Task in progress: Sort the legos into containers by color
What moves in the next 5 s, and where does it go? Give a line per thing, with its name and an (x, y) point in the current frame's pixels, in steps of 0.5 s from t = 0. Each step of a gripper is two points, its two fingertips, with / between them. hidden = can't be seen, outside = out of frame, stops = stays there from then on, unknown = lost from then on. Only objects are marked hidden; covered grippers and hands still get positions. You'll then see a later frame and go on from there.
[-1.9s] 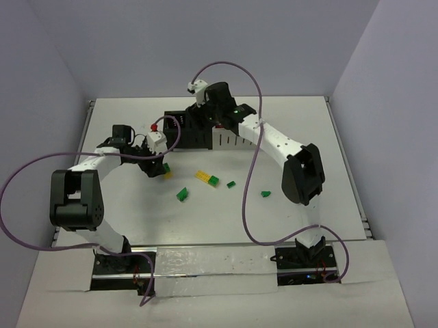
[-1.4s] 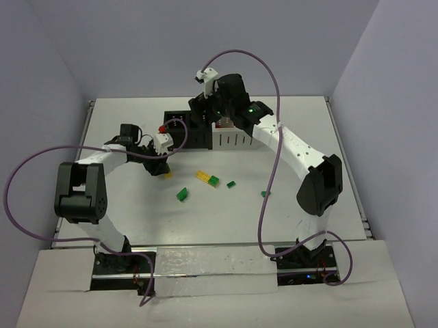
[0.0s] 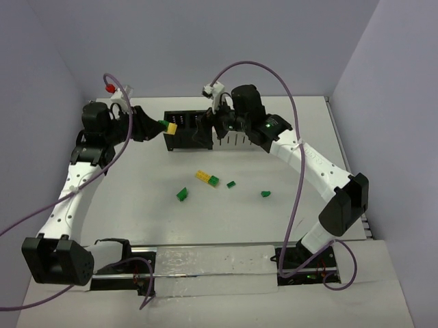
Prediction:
small green lego brick: (164, 126) (170, 129) (177, 134) (177, 132) (178, 105) (205, 109) (203, 111) hidden hidden hidden hidden
small yellow lego brick: (172, 128) (177, 131) (181, 139) (182, 140) (209, 147) (231, 129) (231, 125) (221, 114) (185, 114) (172, 117) (178, 124)
robot's left gripper: (160, 126)/(165, 126) (168, 131)/(172, 128) (175, 135)/(178, 132) (175, 135)/(178, 132) (169, 103)/(173, 101) (200, 109)/(206, 110) (197, 111)/(203, 112) (190, 111)/(207, 113) (116, 80)/(139, 77) (133, 132)/(153, 135) (147, 164)/(161, 175)
robot's right gripper: (192, 137)/(206, 120) (180, 146)/(190, 124) (181, 143)/(187, 129) (183, 141)/(186, 133) (209, 154)/(212, 146) (232, 132)/(238, 126) (232, 128)/(238, 122) (227, 112)/(234, 107) (185, 114)/(191, 109) (171, 119)/(178, 114) (167, 126)/(180, 116)

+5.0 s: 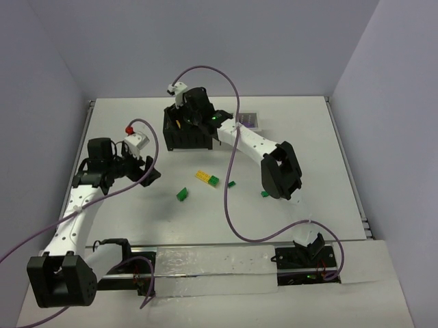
green sloped lego brick: (182, 195) (182, 194) (181, 194) (180, 189) hidden (201, 118) (201, 122) (201, 127) stops
robot's left gripper: (146, 163)/(161, 174) (171, 180)/(180, 194) (184, 187)/(188, 192) (184, 188)/(185, 189) (202, 109)/(204, 111) (200, 110)/(202, 111) (197, 99)/(209, 104) (191, 87)/(204, 93) (184, 95)/(197, 100) (175, 96)/(189, 101) (143, 117)/(163, 119)
robot's right gripper: (168, 126)/(180, 116) (185, 106)/(202, 97) (240, 97)/(262, 89) (271, 125)/(294, 117) (276, 171)/(294, 157) (278, 185)/(293, 170) (275, 199)/(286, 184) (268, 203)/(274, 186) (263, 197)/(264, 190) (262, 194)/(263, 189) (207, 109)/(210, 105)

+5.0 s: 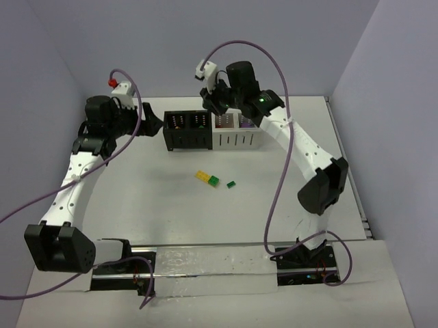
long yellow lego plate: (207, 178) (207, 178) (207, 178) (207, 178) (207, 178) (207, 178) (208, 178) (212, 177) (202, 122) (201, 118) (205, 118)
square green lego brick: (214, 180) (214, 180) (214, 180) (214, 180) (214, 180) hidden hidden (221, 173) (203, 111) (199, 107) (201, 107)
robot's left gripper: (143, 120)/(163, 122) (143, 136)/(162, 139) (147, 138)/(165, 143) (182, 145)/(188, 163) (217, 170)/(211, 187) (218, 175)/(212, 188) (216, 177)/(213, 184) (221, 171)/(220, 178) (198, 110)/(205, 112) (194, 108)/(201, 107) (197, 109)/(203, 108)
robot's right gripper: (204, 106)/(207, 102) (193, 117)/(196, 114) (188, 119)/(198, 111) (226, 94)/(246, 85) (268, 141)/(289, 134) (272, 147)/(294, 141) (272, 147)/(294, 141) (265, 151)/(284, 142) (241, 139)/(257, 130) (209, 123)/(223, 119) (198, 119)/(209, 116)

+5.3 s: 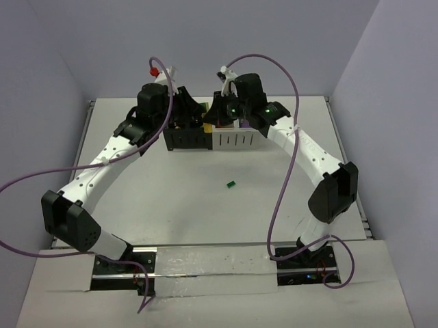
long yellow lego plate: (207, 118) (221, 115) (236, 112) (244, 110) (244, 109) (233, 98) (190, 103) (177, 108) hidden (177, 124) (177, 124)
square green lego brick: (203, 107) (202, 113) (201, 121) (203, 123) (203, 124) (204, 125) hidden hidden hidden (204, 125) (204, 125)
robot's left gripper: (198, 109)/(204, 108) (192, 106)/(198, 105) (192, 116)/(199, 118) (199, 113)/(205, 115) (196, 114)/(205, 116) (176, 97)/(194, 99) (100, 83)/(124, 79) (100, 105)/(119, 96) (102, 105)/(120, 96) (103, 106)/(123, 100) (128, 110)/(146, 117)
robot's right gripper: (204, 120)/(205, 120) (214, 119)/(216, 118) (236, 116)/(238, 115) (243, 112)/(246, 112) (243, 112)/(246, 111) (231, 100)/(234, 100) (183, 102)/(186, 102) (176, 110)/(178, 109) (164, 115)/(178, 109) (181, 115)/(197, 104) (241, 181)/(247, 164)

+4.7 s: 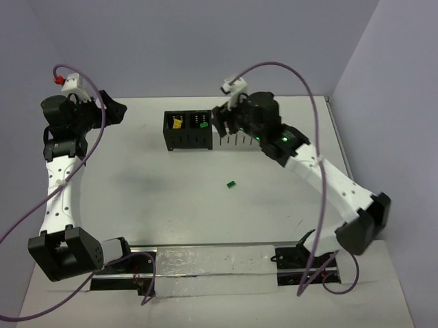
tiny flat green lego: (231, 184) (231, 184) (231, 184) hidden hidden hidden hidden hidden (195, 124) hidden hidden
robot's left gripper: (105, 109)/(126, 106) (136, 113)/(153, 121) (138, 114)/(154, 123) (138, 114)/(155, 123) (138, 114)/(155, 123) (135, 112)/(153, 118) (129, 110)/(148, 110) (128, 109)/(147, 109) (127, 110)/(146, 109) (124, 104)/(144, 103) (116, 114)/(138, 113)
robot's right gripper: (210, 121)/(226, 109) (244, 185)/(244, 167) (238, 185)/(232, 174) (234, 187)/(228, 176) (231, 188)/(228, 184) (208, 162)/(207, 159) (196, 92)/(199, 90) (193, 107)/(196, 105) (191, 112)/(197, 108) (189, 112)/(203, 103) (278, 86)/(306, 80)

